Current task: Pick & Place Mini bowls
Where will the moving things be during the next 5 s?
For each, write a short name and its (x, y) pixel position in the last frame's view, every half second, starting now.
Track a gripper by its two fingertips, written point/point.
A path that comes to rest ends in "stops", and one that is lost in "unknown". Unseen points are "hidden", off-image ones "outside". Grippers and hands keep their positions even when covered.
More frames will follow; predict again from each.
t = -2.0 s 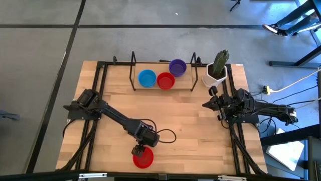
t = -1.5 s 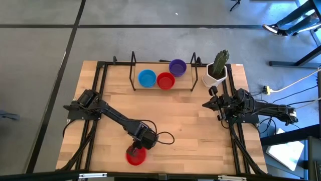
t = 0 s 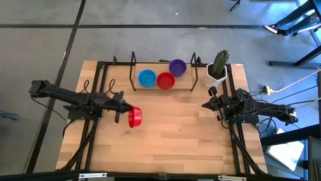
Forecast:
red mini bowl: (135, 117) (155, 89) (167, 74) (167, 77) (166, 80) stops
robot's left gripper: (135, 109)/(135, 109) (152, 80)/(152, 80) (164, 68)/(164, 68) (164, 70)/(164, 70) (163, 72)/(163, 72) (164, 70)/(165, 73) (159, 76)/(159, 78) (134, 94)/(134, 94) (127, 103)/(127, 103) (124, 106)/(124, 106) (125, 106)/(125, 106)
robot's right gripper: (202, 106)/(202, 106) (202, 106)/(202, 106) (201, 106)/(201, 106) (201, 106)/(201, 106) (201, 106)/(201, 106) (201, 107)/(201, 106) (202, 105)/(202, 105) (202, 100)/(202, 100) stops

